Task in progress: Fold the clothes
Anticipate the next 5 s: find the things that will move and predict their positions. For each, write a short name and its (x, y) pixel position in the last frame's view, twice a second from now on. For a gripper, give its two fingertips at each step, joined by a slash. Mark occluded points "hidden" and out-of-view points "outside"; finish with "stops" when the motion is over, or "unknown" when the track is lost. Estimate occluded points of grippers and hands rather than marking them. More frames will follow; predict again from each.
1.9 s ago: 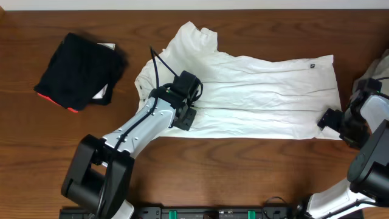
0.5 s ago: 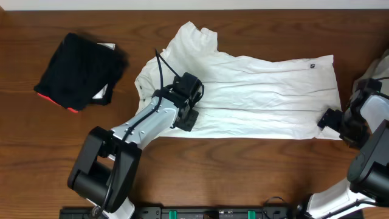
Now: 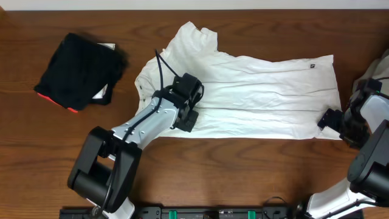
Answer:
robot's left gripper: (181, 120)/(186, 122) (184, 120)/(184, 121) (184, 103)/(185, 103) (187, 93)/(188, 93) (189, 92)/(190, 93) (188, 85)/(194, 88) (167, 81)/(189, 85) (147, 103)/(167, 96) (150, 110)/(169, 102) (154, 107)/(168, 101) (159, 97)/(166, 94)

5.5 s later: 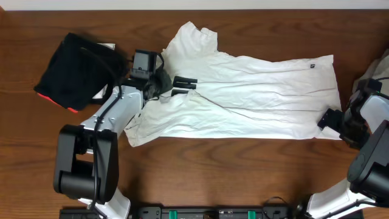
robot's left gripper: (161, 82)/(168, 78) (159, 95)/(159, 95) (161, 109)/(161, 108) (160, 113)/(160, 113) (161, 108)/(162, 108) (163, 99)/(164, 99) (166, 90)/(167, 90) (163, 75)/(168, 74) (159, 89)/(160, 89) (162, 97)/(162, 97) (162, 92)/(162, 92)

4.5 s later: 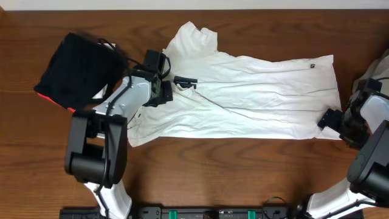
robot's left gripper: (162, 97)/(162, 97) (162, 92)/(162, 92) (155, 81)/(158, 80) (171, 79)/(173, 79) (186, 95)/(187, 95) (187, 90)/(189, 90) (188, 83)/(191, 83) (172, 51)/(184, 50) (158, 61)/(189, 59) stops
robot's right gripper: (322, 129)/(349, 146) (322, 129)/(349, 146) (322, 129)/(349, 146) (322, 129)/(348, 146) (322, 129)/(349, 146) (322, 129)/(349, 146) (322, 129)/(349, 146) (322, 129)/(349, 146) (322, 129)/(349, 146) (322, 126)/(348, 142) (317, 123)/(341, 140)

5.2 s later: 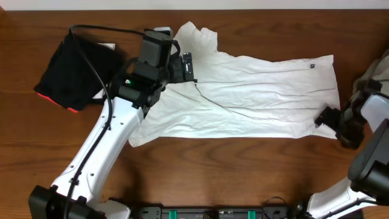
robot's right gripper: (318, 128)/(343, 146) (332, 123)/(357, 144) (321, 109)/(334, 122) (313, 118)/(321, 129) (314, 122)/(320, 132) (315, 123)/(320, 130) (317, 121)/(321, 129) (318, 124)/(320, 128) (320, 120)/(320, 120) (316, 107)/(316, 107) (321, 98)/(321, 98)

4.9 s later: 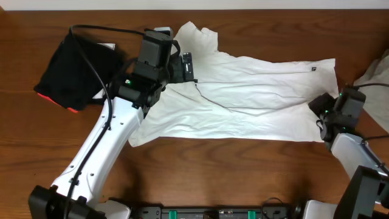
robot's right gripper: (320, 98)/(320, 98) (317, 95)/(320, 98) (307, 81)/(317, 87) (250, 97)/(257, 95) (228, 108)/(228, 108) (212, 110)/(215, 104) (211, 109)/(214, 103) (213, 108)/(217, 103) (215, 103)/(215, 103) (211, 97)/(219, 88) (239, 82)/(259, 74)

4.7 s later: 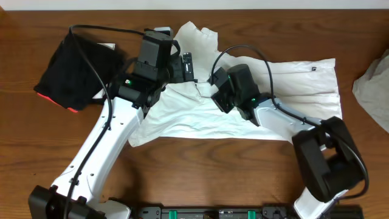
robot's left gripper: (158, 61)/(189, 59) (158, 61)/(189, 59) (158, 61)/(189, 59) (158, 61)/(189, 59) (158, 61)/(189, 59) (159, 55)/(190, 53) (161, 37)/(193, 38) (147, 15)/(175, 17) (169, 32)/(171, 33) (177, 49)/(177, 49) (176, 64)/(177, 64)
robot's right gripper: (212, 97)/(224, 86) (271, 90)/(294, 88) (307, 103)/(335, 113) (301, 105)/(333, 116) stops

